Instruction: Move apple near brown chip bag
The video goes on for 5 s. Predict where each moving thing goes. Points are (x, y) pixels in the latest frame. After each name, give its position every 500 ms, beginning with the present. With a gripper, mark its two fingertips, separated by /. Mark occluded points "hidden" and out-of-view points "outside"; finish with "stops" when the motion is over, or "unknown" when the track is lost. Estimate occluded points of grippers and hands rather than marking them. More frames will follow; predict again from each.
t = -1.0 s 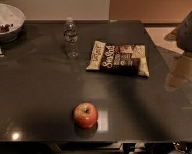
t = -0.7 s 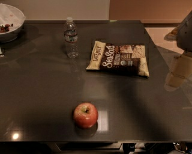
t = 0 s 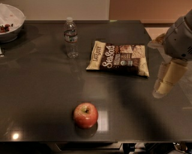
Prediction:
red apple: (86, 115) (86, 115) (86, 115) (86, 115) (86, 115) (86, 115) (85, 114) (92, 104) (98, 95) (102, 88) (106, 82)
robot gripper: (149, 45)/(157, 95) (128, 58)/(138, 109) (111, 70)/(123, 123) (98, 81)/(110, 137) (90, 86)/(102, 143) (85, 91)/(94, 140) (83, 101)/(87, 126) (90, 92)/(92, 116) (97, 84)/(97, 105) (102, 79)/(101, 98) (106, 74)/(104, 91)

